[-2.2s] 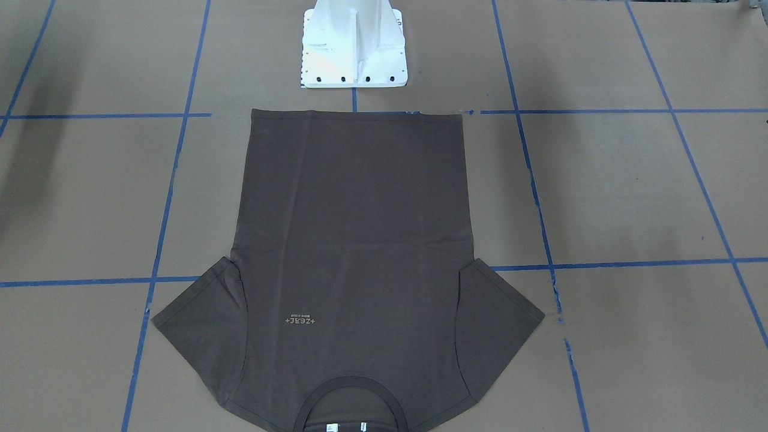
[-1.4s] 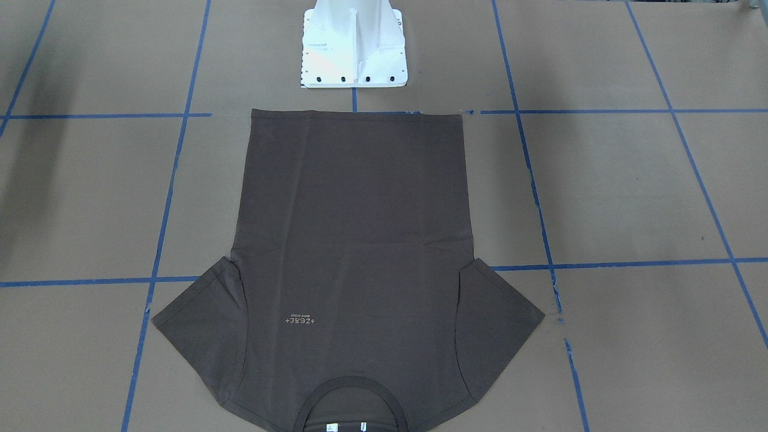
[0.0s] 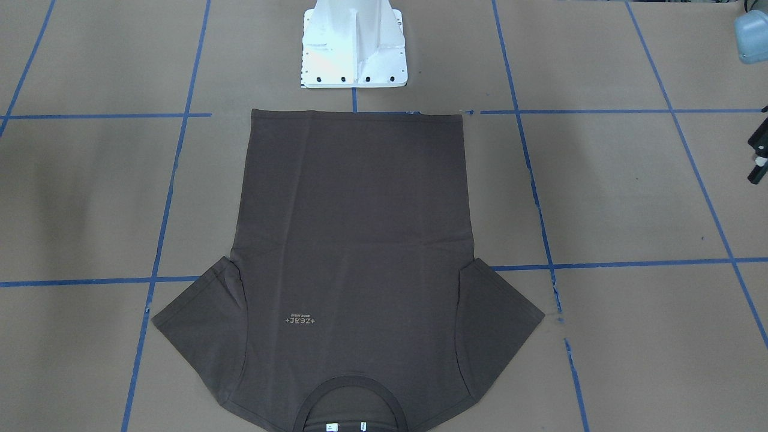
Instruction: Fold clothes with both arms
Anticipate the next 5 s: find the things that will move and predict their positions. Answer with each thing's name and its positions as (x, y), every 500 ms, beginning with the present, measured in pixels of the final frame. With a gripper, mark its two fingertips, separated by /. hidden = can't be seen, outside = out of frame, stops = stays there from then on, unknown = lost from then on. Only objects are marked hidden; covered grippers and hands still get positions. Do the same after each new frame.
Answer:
robot's left gripper: outside/(757, 184) outside/(728, 186) stops
robot's right gripper: outside (107, 308)/(56, 317) (163, 319)/(126, 323) (168, 328)/(136, 331) (178, 325)/(148, 328) (179, 323)/(150, 326) (178, 323)/(150, 325) (173, 327)/(167, 327) (195, 329)/(194, 329) (255, 318)/(254, 318) (284, 311)/(283, 311)

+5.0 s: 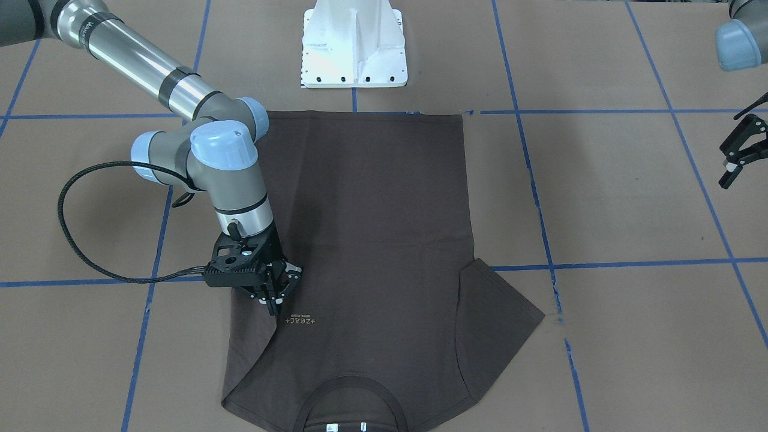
robot's left gripper: outside/(724, 189) (750, 216)/(691, 192) (642, 259)/(594, 239) (590, 301)/(552, 296) (558, 311)/(538, 311) (547, 318)/(528, 319) (549, 320)/(529, 320) (550, 320)/(531, 321) (541, 321)/(537, 321) (543, 321)/(534, 321) (559, 321)/(526, 318)
robot's right gripper: (283, 311)/(282, 311) (285, 312)/(249, 315) (189, 281)/(131, 294) (129, 248)/(71, 262) (124, 246)/(67, 260) stops

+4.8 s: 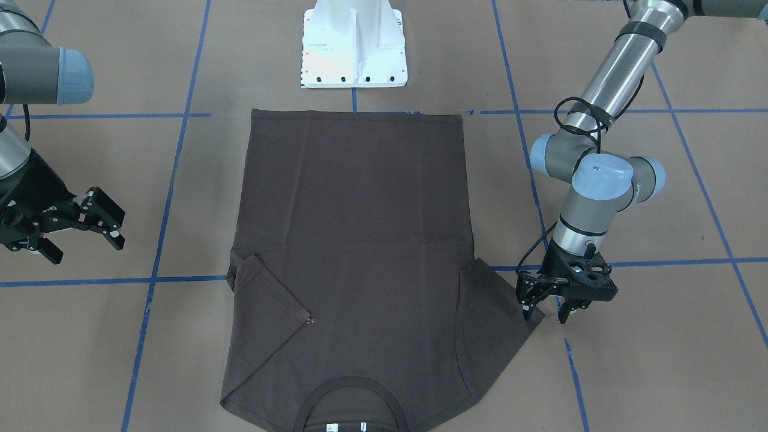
robot's left gripper: (554, 322)/(530, 320) (556, 321)/(526, 319) (553, 320)/(527, 319) (552, 320)/(528, 319) (550, 320)/(528, 319) (542, 320)/(534, 320) (538, 320)/(534, 319) (546, 319)/(529, 318) (545, 319)/(527, 318) (535, 319)/(533, 319) (513, 314)/(512, 314)

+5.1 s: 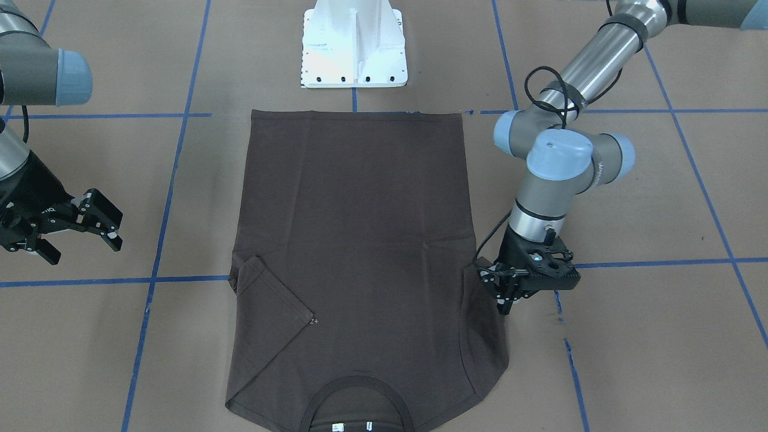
robot's left gripper: (505, 312)/(504, 312) (451, 301)/(450, 301) (455, 293)/(424, 295) (464, 228)/(418, 221) (457, 154)/(417, 147) (475, 130)/(442, 128) (468, 121)/(442, 121) (467, 122)/(445, 122) (466, 121)/(445, 122) (464, 122)/(445, 123) (457, 122)/(448, 123)
robot's right gripper: (119, 247)/(62, 260) (120, 247)/(62, 260) (123, 246)/(65, 259) (195, 206)/(145, 214) (257, 127)/(218, 129) (263, 102)/(226, 104) stops

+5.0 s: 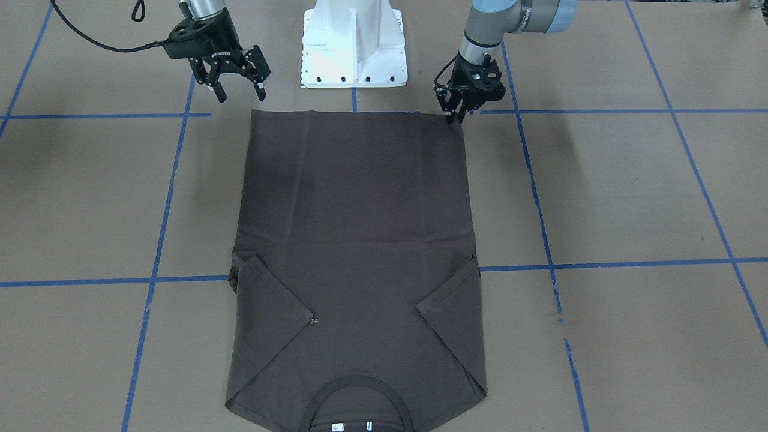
dark brown T-shirt: (356, 275) (356, 275) (356, 275) (356, 275) (356, 275) (356, 275) (356, 274) (358, 226) (359, 178) (361, 209) (364, 238)
robot's left gripper: (459, 122)/(448, 123) (448, 117)/(447, 117) (438, 113)/(437, 113) (436, 112)/(435, 112) (436, 112)/(435, 112) (436, 113)/(435, 112) (433, 108)/(432, 108) (436, 29)/(434, 29) (442, 26)/(441, 26) (462, 104)/(460, 104) (469, 190)/(468, 190)
robot's right gripper: (263, 100)/(226, 102) (263, 103)/(230, 102) (262, 109)/(238, 106) (268, 112)/(246, 107) (268, 118)/(249, 113) (260, 117)/(257, 117) (258, 113)/(258, 113) (249, 44)/(248, 43) (248, 39)/(247, 38) (246, 102)/(245, 102) (242, 187)/(241, 186)

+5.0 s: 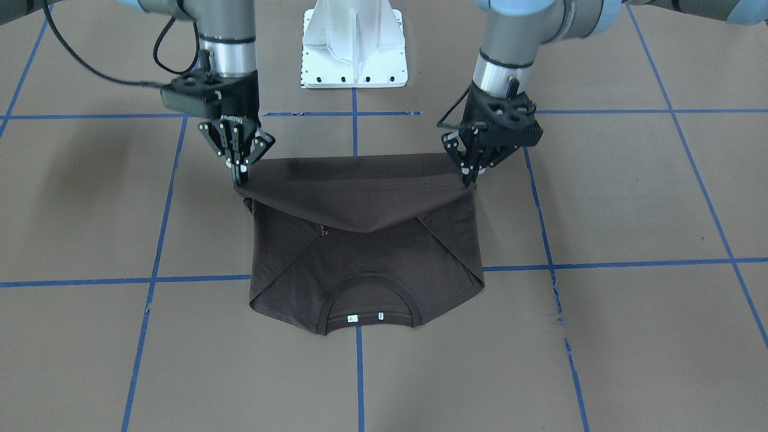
dark brown T-shirt: (364, 238) (364, 241) (365, 245) (366, 247) (366, 247) (366, 247) (366, 247) (366, 247) (383, 262) (403, 279) (424, 297)
robot's left gripper: (469, 182)/(468, 182) (478, 255)/(477, 255) (487, 278)/(486, 279) (490, 280)/(482, 279) (515, 243)/(477, 235) (513, 191)/(476, 185) (484, 181)/(469, 180) (478, 178)/(464, 177) (471, 177)/(470, 177) (506, 207)/(505, 207) (553, 312)/(552, 312)
robot's right gripper: (243, 180)/(242, 179) (239, 250)/(238, 250) (237, 279)/(236, 279) (235, 283)/(232, 282) (258, 273)/(221, 265) (261, 266)/(216, 259) stops

